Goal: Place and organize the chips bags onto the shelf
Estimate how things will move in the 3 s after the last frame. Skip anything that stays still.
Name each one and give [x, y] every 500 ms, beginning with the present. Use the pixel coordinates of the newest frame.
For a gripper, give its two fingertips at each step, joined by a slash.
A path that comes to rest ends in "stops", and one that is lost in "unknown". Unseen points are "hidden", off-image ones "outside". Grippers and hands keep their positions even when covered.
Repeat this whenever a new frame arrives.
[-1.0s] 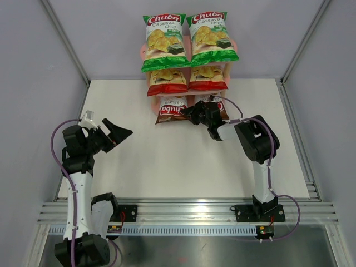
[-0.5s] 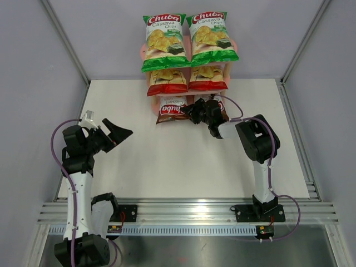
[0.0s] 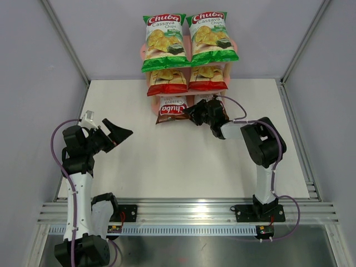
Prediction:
robot's left gripper: [121, 139]/[132, 131] [121, 139]/[132, 131] [121, 139]/[131, 131] [107, 138]/[122, 130] [103, 138]/[121, 131] [103, 138]/[123, 135] [101, 140]/[122, 138]
robot's right gripper: [184, 110]/[187, 115] [187, 113]/[187, 114] [187, 110]/[189, 113] [195, 108]/[201, 115] [229, 110]/[247, 116] [253, 127]/[276, 131] [263, 139]/[287, 142]

